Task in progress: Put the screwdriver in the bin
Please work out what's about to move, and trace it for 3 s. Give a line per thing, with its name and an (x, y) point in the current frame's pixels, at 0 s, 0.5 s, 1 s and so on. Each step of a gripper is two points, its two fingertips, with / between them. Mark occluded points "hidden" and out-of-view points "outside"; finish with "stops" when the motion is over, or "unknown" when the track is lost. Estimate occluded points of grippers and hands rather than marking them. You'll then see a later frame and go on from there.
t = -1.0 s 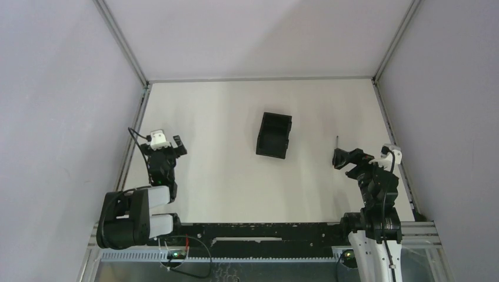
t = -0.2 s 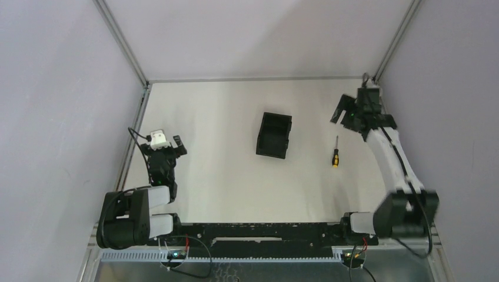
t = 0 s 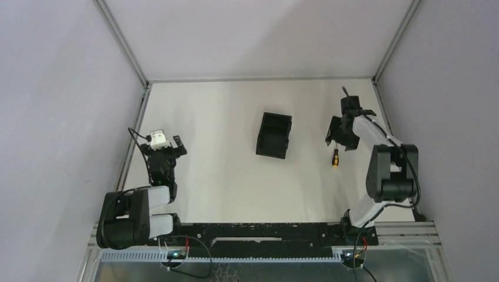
black and yellow screwdriver: (336, 153) (329, 148) (317, 137) (292, 130) (272, 136) (276, 139) (276, 139)
right gripper: (327, 145)/(345, 150) (326, 149)/(333, 150) (314, 139)/(321, 139) (288, 131)/(296, 130) (267, 135)/(275, 133) (265, 133)/(280, 132) (275, 126)/(289, 127)

